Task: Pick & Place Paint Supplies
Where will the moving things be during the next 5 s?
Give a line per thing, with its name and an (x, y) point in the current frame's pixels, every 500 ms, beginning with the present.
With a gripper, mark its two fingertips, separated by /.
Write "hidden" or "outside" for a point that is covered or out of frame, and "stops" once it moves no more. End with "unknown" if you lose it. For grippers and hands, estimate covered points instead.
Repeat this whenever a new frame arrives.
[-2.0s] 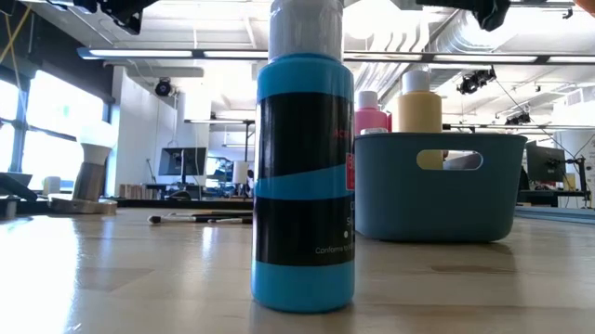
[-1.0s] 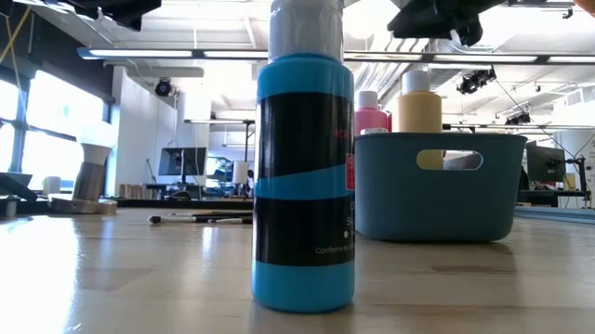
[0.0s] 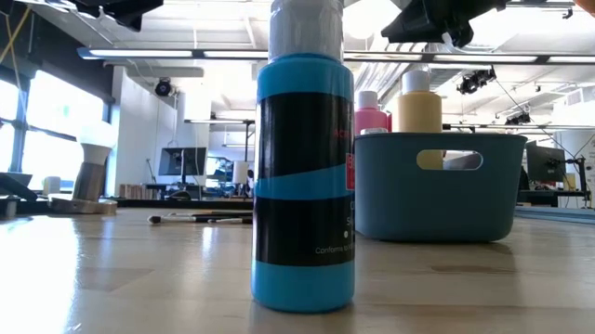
robot's left gripper: (165, 0)/outside (192, 37)/(193, 32) (206, 52)/(209, 47) (233, 91)/(237, 85) (254, 103)/(258, 97) (272, 133)/(277, 127) (280, 147)/(287, 143) (295, 141)/(301, 136) (289, 166)/(295, 162) (294, 183)/(300, 180) (284, 196)/(293, 195)
robot's right gripper: (384, 33)/(389, 38) (394, 7)/(394, 13) (396, 19)/(396, 24) (398, 21)/(396, 26) (399, 24)/(397, 29) (402, 33)/(400, 38) (402, 33)/(400, 38) (402, 33)/(400, 38) (403, 35)/(401, 40) (403, 37)/(402, 42) (405, 41)/(404, 46)

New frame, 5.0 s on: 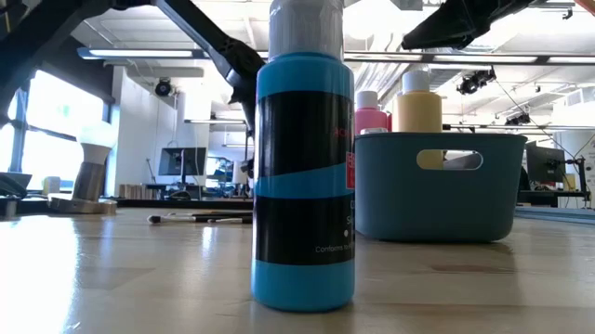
robot's left gripper: (284, 196)/(293, 195) (284, 210)/(293, 209) (285, 210)/(294, 210) (287, 210)/(296, 210) (289, 211)/(291, 211) (284, 211)/(284, 211) (283, 172)/(283, 172) (282, 117)/(282, 117) (261, 105)/(261, 105) (252, 87)/(252, 87) (268, 46)/(268, 46)
robot's right gripper: (405, 41)/(404, 46) (405, 42)/(404, 47) (405, 42)/(404, 47) (405, 42)/(404, 47) (405, 42)/(404, 47) (403, 37)/(402, 42) (402, 34)/(401, 40) (402, 34)/(401, 39) (366, 29)/(364, 27) (323, 53)/(325, 46) (318, 53)/(320, 45)

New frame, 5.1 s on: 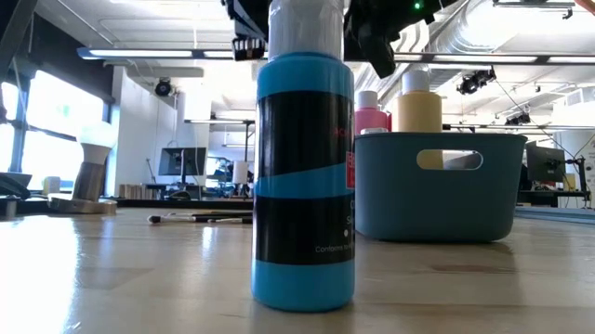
robot's left gripper: (269, 40)/(269, 40) (266, 37)/(266, 37) (264, 37)/(264, 37) (264, 36)/(264, 36) (265, 35)/(265, 35) (268, 40)/(268, 32) (270, 21)/(271, 11) (284, 31)/(284, 25) (311, 49)/(310, 49) (362, 14)/(362, 14) outside
robot's right gripper: (321, 55)/(323, 45) (319, 42)/(320, 31) (319, 39)/(321, 27) (321, 43)/(322, 37) (322, 47)/(322, 46) (323, 48)/(323, 48) (335, 39)/(336, 39) outside outside outside outside

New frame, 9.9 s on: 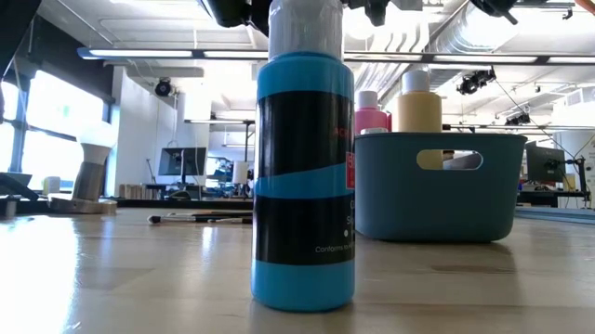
black paintbrush: (502, 11) (499, 13) (489, 17) hidden hidden hidden hidden hidden hidden hidden hidden

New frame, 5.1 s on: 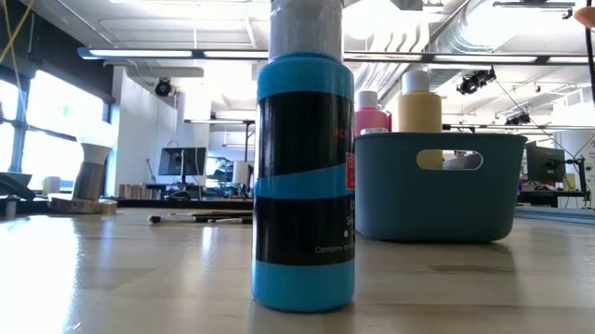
robot's left gripper: outside (276, 0)/(276, 0) (232, 25)/(232, 25) (226, 28)/(226, 28) (227, 59)/(227, 59) (221, 65)/(221, 65) (221, 67)/(221, 67) (210, 87)/(210, 87) (209, 126)/(209, 126) (197, 170)/(197, 170) (202, 183)/(201, 183)
robot's right gripper: outside outside outside outside/(397, 4) outside/(399, 13) (397, 8)/(395, 22) (403, 11)/(399, 25) (403, 12)/(399, 25) (395, 21)/(394, 33) stops

